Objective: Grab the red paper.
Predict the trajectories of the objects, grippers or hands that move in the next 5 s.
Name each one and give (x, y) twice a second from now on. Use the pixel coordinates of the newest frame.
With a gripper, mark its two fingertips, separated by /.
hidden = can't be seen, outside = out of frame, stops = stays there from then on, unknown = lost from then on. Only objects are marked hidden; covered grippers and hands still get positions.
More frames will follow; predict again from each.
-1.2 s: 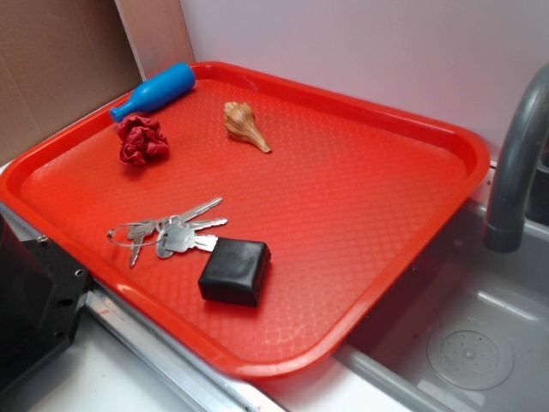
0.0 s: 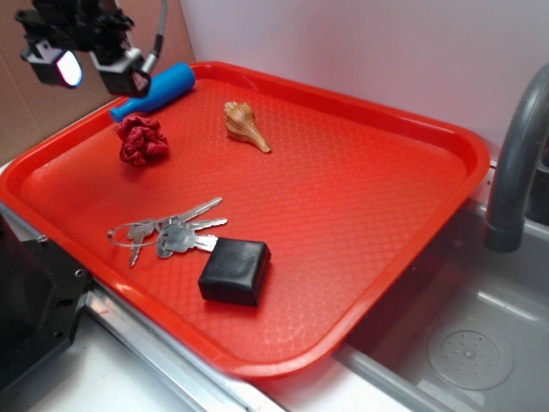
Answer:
crumpled red paper: (142, 141) (142, 141) (156, 133) (186, 117) (199, 127) (220, 136) (241, 146) (240, 146) (239, 147) (239, 148) hidden
tan spiral seashell: (244, 125) (244, 125) (247, 124) (254, 122) (258, 120) stops
robot's right gripper: (70, 78)/(126, 84) (110, 110)/(161, 114) (134, 144)/(178, 154) (189, 123)/(229, 132) (190, 84)/(222, 92) outside outside (173, 69)/(219, 80) (212, 106)/(257, 124) (224, 142)/(267, 165) (237, 154)/(273, 174)

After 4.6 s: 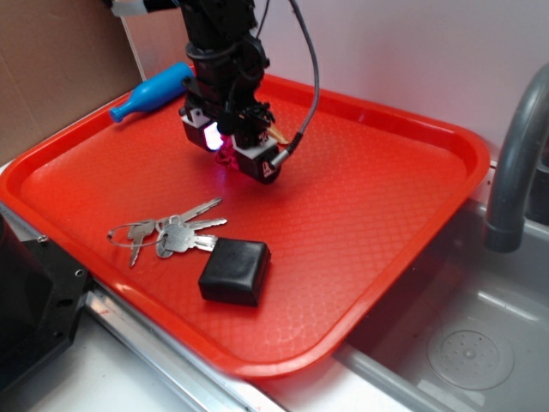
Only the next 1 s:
robot's right gripper: (226, 147)/(268, 170) (241, 155)/(273, 172) (240, 155)/(255, 163)

